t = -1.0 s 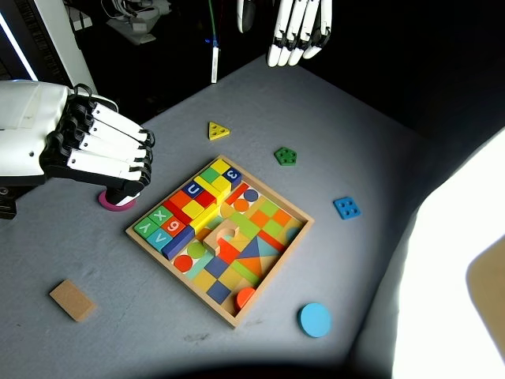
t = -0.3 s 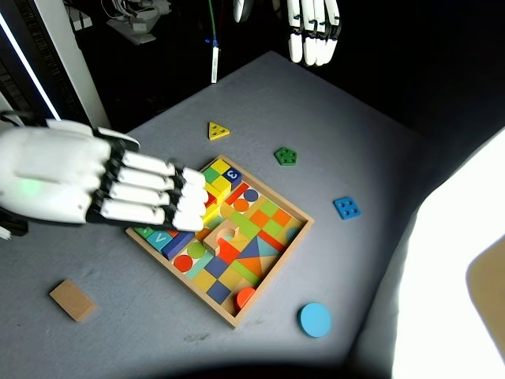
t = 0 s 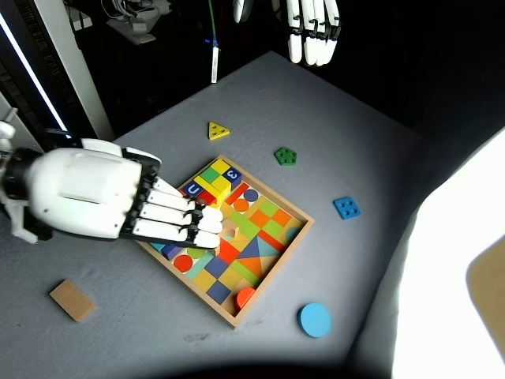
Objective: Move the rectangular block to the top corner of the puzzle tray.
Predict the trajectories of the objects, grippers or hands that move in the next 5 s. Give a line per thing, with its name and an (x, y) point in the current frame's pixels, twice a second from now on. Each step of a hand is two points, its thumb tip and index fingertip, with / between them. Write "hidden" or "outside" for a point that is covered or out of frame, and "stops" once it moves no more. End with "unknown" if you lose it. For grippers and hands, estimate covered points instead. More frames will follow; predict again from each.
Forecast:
wooden rectangular arch block: (221, 237) hidden hidden hidden hidden hidden hidden hidden hidden (238, 293) (239, 294)
left robot hand: (160, 167)/(215, 212) (187, 181)/(226, 225) (204, 186)/(232, 225) (203, 187)/(229, 225) (201, 187)/(227, 223) (201, 186)/(226, 222) (202, 193)/(230, 236) (204, 204)/(235, 251) (208, 216)/(240, 266) (212, 229)/(244, 281) (216, 235)/(245, 289)
right robot hand: (239, 22)/(295, 62) (232, 19)/(288, 63) (228, 24)/(281, 69) (227, 31)/(278, 78) (228, 34)/(277, 81) (228, 29)/(279, 76) (228, 25)/(281, 71) (227, 25)/(281, 71) (228, 28)/(280, 74) (228, 30)/(279, 76) (227, 33)/(277, 79)

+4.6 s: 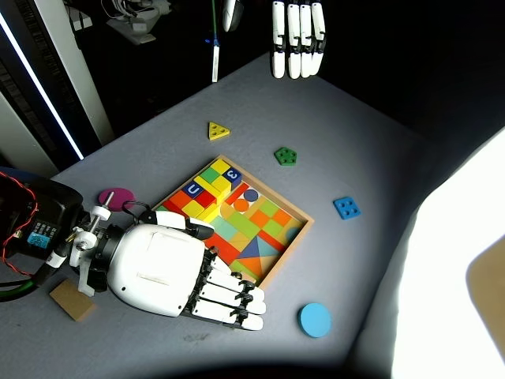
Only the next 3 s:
left robot hand: (213, 231)/(245, 283) (217, 235)/(245, 290) (220, 239)/(245, 297) (209, 230)/(239, 295) (168, 200)/(199, 271) (140, 184)/(155, 243) (144, 173)/(157, 231)
right robot hand: (228, 31)/(279, 77) (226, 34)/(276, 80) (224, 36)/(274, 83) (223, 40)/(269, 86) (224, 43)/(261, 82) (224, 44)/(251, 68) (219, 41)/(248, 60)

